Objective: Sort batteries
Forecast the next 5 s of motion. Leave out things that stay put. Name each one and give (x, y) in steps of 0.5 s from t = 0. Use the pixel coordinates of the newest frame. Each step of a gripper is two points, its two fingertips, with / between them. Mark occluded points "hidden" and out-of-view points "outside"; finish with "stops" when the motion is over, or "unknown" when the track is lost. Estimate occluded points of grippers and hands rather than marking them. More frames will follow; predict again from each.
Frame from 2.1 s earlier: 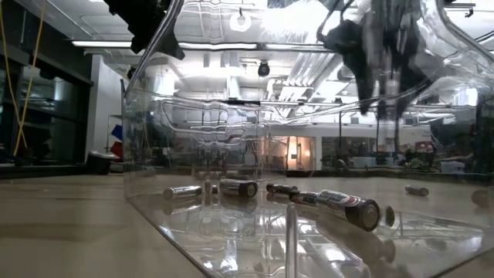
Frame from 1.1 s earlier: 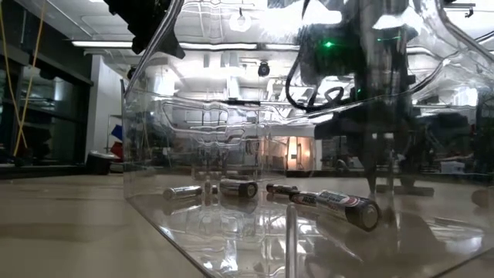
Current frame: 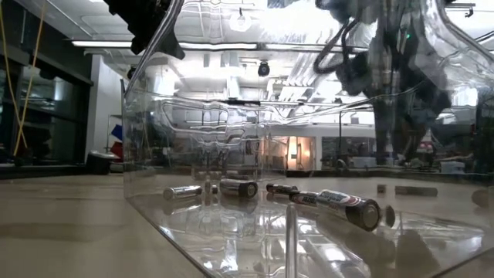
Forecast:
black and silver battery: (415, 191) (435, 186) (460, 183) hidden hidden hidden (474, 196) (369, 137) (268, 145) (242, 175) (239, 175)
robot's right gripper: (399, 153)/(404, 155) (405, 183)/(407, 182) (457, 161)/(464, 158) (422, 165)/(434, 169) (451, 130)/(464, 142) (481, 149)/(468, 152) outside/(478, 201) (386, 156)/(385, 155) (250, 82)/(254, 84) (290, 73)/(296, 82) outside

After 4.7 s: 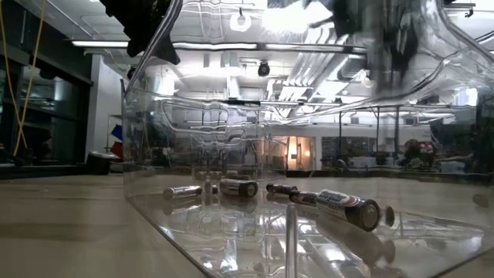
robot's left gripper: (179, 62)/(179, 62) (180, 62)/(180, 62) (180, 62)/(180, 62) (180, 62)/(180, 62) (180, 62)/(180, 62) (180, 62)/(180, 62) (180, 62)/(180, 62) (183, 68)/(183, 68) (190, 79)/(190, 79) (190, 79)/(190, 79) (190, 47)/(190, 47)
robot's right gripper: (399, 91)/(392, 102) outside outside (439, 195)/(438, 195) (264, 85)/(265, 85) (266, 117)/(281, 123) (490, 148)/outside outside outside outside (435, 195)/(434, 194)

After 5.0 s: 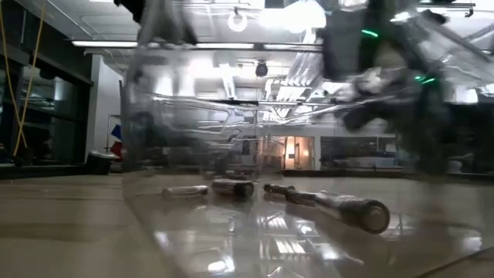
black and silver battery: hidden hidden hidden hidden hidden hidden hidden (479, 195) (452, 193) (429, 190) (430, 191)
robot's left gripper: (190, 47)/(190, 47) (183, 30)/(183, 30) (183, 30)/(183, 30) (183, 30)/(183, 30) (183, 31)/(183, 31) (177, 37)/(177, 37) stops
robot's right gripper: (435, 195)/(434, 194) outside outside outside (388, 160)/(388, 160) (407, 125)/(408, 125) outside outside outside (423, 158)/(454, 161) (413, 183)/(443, 183)

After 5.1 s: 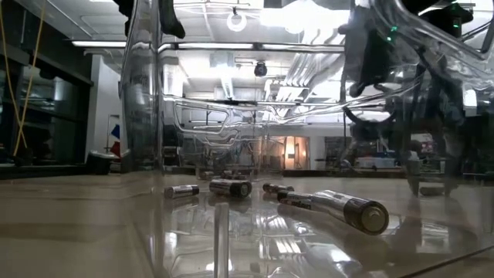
black and silver battery: (431, 191) (404, 182) (377, 173) (300, 127) (248, 141) (227, 175) stops
black and silver battery: (429, 179) (429, 179) (429, 179) (429, 179) (429, 179) (429, 179) (429, 179) (407, 178) (371, 177) (339, 177) (312, 176)
robot's left gripper: (177, 36)/(177, 36) (179, 37)/(179, 37) (180, 38)/(180, 38) (179, 33)/(179, 33) (179, 33)/(179, 33) (182, 36)/(182, 36) (178, 39)/(178, 39) (177, 41)/(177, 41) (178, 40)/(178, 40) (176, 43)/(176, 43) (172, 47)/(172, 47)
robot's right gripper: (418, 192)/(448, 192) (406, 196)/(429, 195) (377, 177)/(379, 177) (279, 99)/(280, 100) (279, 109)/(291, 115) (369, 137)/(384, 133) (415, 158)/(415, 158) (446, 183)/(446, 183) (397, 155)/(397, 155) (344, 160)/(345, 160) (311, 170)/(322, 172)

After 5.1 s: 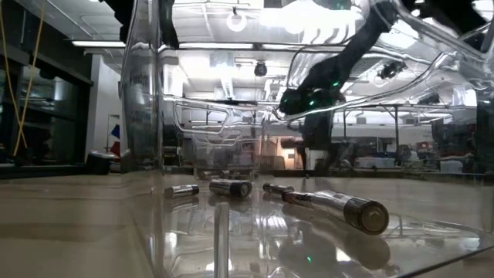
black and silver battery: (236, 175) (236, 175) (236, 175) (236, 175) (236, 175) (236, 175) (238, 175) (250, 176) stops
black and silver battery: (222, 175) (222, 175) (222, 175) (222, 175) (222, 175) (222, 175) (225, 175) (240, 175) stops
black and silver battery: (307, 176) (320, 177) (308, 132) (277, 146) (247, 160) (216, 174) (218, 174) (232, 174) stops
clear plastic bin: (303, 140) (303, 140) (303, 140) (303, 140) (303, 140) (303, 140) (303, 140) (303, 140) (303, 140) (303, 140) (237, 129)
clear plastic bin: (235, 152) (235, 152) (235, 152) (235, 152) (235, 152) (235, 152) (237, 152) (251, 153) stops
robot's left gripper: (171, 47)/(171, 47) (164, 53)/(164, 53) (165, 52)/(165, 52) (162, 54)/(162, 54) (129, 69)/(129, 69) (128, 97)/(128, 97) (129, 95)/(129, 95) (130, 95)/(130, 95) (99, 82)/(99, 82) outside outside
robot's right gripper: (310, 175)/(322, 175) (327, 184)/(330, 183) (315, 132)/(315, 132) (249, 104)/(253, 107) (273, 72)/(282, 80) (252, 112)/(252, 112) (267, 142)/(267, 142) (303, 138)/(303, 138) (321, 109)/(321, 109) outside (443, 70)/(443, 70)

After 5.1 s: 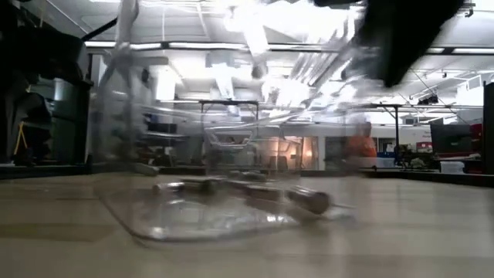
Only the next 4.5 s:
black and silver battery: (253, 176) (253, 176) (253, 176) (253, 176) (253, 176) (253, 176) (253, 176) (279, 178) (303, 182) (307, 186)
black and silver battery: (244, 175) (244, 175) (244, 175) (244, 175) (244, 175) (244, 175) (244, 175) (257, 177) (271, 180) (277, 184)
black and silver battery: (235, 174) (235, 174) (235, 174) (235, 174) (235, 174) (235, 174) (235, 174) (252, 174) (266, 178) (274, 181)
clear plastic bin: (228, 127) (129, 134) (122, 136) (121, 138) (117, 139) (123, 140) (138, 141) stops
clear plastic bin: (255, 153) (255, 153) (255, 153) (255, 153) (255, 153) (255, 153) (255, 153) (273, 153) (291, 149) (298, 145)
robot's left gripper: outside (40, 129)/(40, 129) (68, 119)/(68, 119) (60, 119)/(60, 119) (51, 165)/(51, 165) (89, 158)/(89, 158) (106, 150)/(106, 150) (109, 150)/(109, 150) (112, 149)/(112, 149) (125, 146)/(125, 146)
robot's right gripper: (393, 85)/(393, 85) (212, 136)/(212, 136) (232, 99)/(232, 99) (228, 142)/(228, 142) (199, 128)/(199, 128) (213, 106)/(213, 106) (260, 125)/(260, 125) (296, 159)/(296, 159) (310, 146)/(310, 146) (325, 121)/(325, 121)

